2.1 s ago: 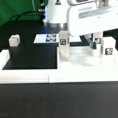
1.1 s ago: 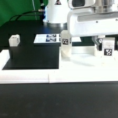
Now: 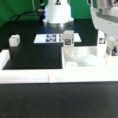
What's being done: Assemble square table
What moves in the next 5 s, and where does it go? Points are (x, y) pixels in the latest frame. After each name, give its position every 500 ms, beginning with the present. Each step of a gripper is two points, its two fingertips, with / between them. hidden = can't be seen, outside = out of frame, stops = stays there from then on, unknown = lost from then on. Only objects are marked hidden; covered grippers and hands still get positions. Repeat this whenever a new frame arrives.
gripper: (112, 48)/outside (107, 46)/outside (101, 49)/outside (105, 50)/outside (107, 49)/outside (106, 49)/(113, 51) (109, 48)/(114, 51) (104, 47)/outside (101, 50)/outside (108, 50)/outside (109, 48)/(117, 51)

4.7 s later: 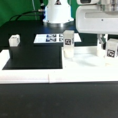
gripper: (108, 50)/outside (111, 49)/(116, 52) (107, 48)/outside (102, 49)/outside (102, 50)/outside (108, 50)/outside (113, 49)/outside (111, 48)/outside (103, 50)/outside (101, 51)/outside (107, 51)/outside

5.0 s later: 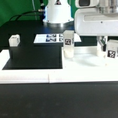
gripper: (107, 51)/outside (110, 50)/(115, 53) (111, 49)/(113, 54) (109, 47)/outside (109, 39)/outside (109, 40)/outside (109, 40)/outside (106, 39)/outside (77, 29)/(96, 28) (75, 30)/(97, 27) (41, 23)/(60, 20)

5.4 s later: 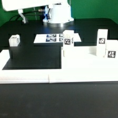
white table leg with tags: (15, 40) (15, 40) (15, 40) (15, 40) (15, 40) (15, 40) (15, 40) (15, 40) (14, 37) (11, 31) (20, 28)
gripper: (28, 23)/(46, 20) (23, 26)/(41, 24) (10, 31)/(27, 29) (10, 36)/(26, 33) (4, 39)/(20, 36) (6, 41)/(21, 39) (8, 40)/(19, 39) (10, 40)/(17, 39) (9, 35)/(16, 34) (6, 29)/(14, 28) (21, 16)/(30, 15)

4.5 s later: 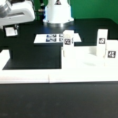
white table leg with tags: (68, 42) (68, 42) (68, 42) (68, 42) (68, 42) (68, 42) (68, 42) (67, 42) (66, 42) stops
white table leg with tags: (102, 41) (102, 41) (102, 41) (102, 41) (102, 41) (102, 41) (102, 41) (101, 41) (99, 40) stops
white table leg with tags: (11, 31) (20, 28) (29, 25) (43, 23) (53, 25) (61, 34) (71, 47) (70, 50) (71, 51) stops
gripper: (6, 29)/(14, 28) (21, 16)/(30, 15) (23, 14)/(32, 13) (37, 16)/(48, 16) (45, 12)/(56, 12) (62, 25)/(73, 25) (66, 36)/(77, 37) (66, 41)/(77, 41) (67, 41)/(78, 42) (61, 41)/(84, 42) (60, 42)/(84, 43)

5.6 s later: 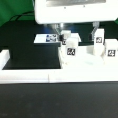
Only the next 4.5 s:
white square tabletop: (87, 58) (87, 58) (87, 58) (87, 58) (88, 59) (88, 59) (88, 59) (89, 59) stops
white table leg with tags: (66, 42) (66, 42) (66, 42) (66, 42) (67, 42) (67, 42) (67, 42) (68, 42) stops
white table leg with tags: (99, 40) (99, 40) (99, 40) (100, 40) (100, 41) (100, 41) (100, 41) (101, 41) (102, 41) (102, 41)
white table leg with tags: (72, 51) (70, 51) (69, 51) (69, 51) (69, 51) (69, 51) (69, 51) (71, 51) stops
gripper: (64, 41)/(89, 40) (58, 44)/(82, 44) (64, 44)/(75, 45) (67, 44)/(75, 46) (72, 45)/(72, 49) (68, 44)/(78, 50) (62, 47)/(84, 49) (67, 48)/(79, 49) (69, 47)/(75, 50) (70, 47)/(70, 51)

